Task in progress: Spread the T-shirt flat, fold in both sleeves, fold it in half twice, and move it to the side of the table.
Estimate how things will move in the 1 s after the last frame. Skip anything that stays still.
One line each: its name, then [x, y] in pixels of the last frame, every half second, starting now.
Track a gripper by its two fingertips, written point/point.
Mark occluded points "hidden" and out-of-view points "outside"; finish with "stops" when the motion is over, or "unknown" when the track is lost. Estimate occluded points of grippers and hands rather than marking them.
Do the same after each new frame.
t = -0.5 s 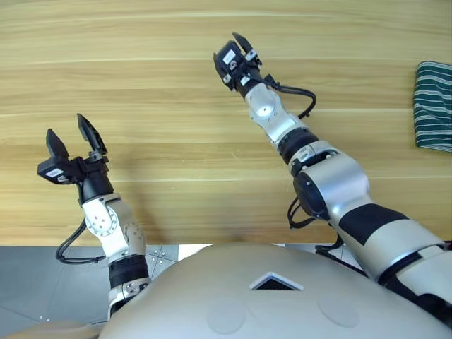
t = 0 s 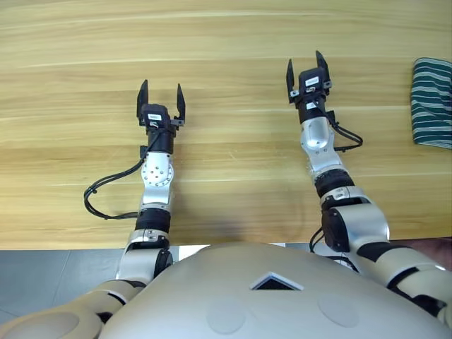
green striped T-shirt: [433, 103] [448, 109] [435, 126]
left gripper: [146, 79]/[179, 83] [151, 78]/[184, 81] [139, 85]/[168, 79]
right gripper: [290, 59]/[316, 50] [312, 62]/[351, 52] [320, 67]/[356, 62]

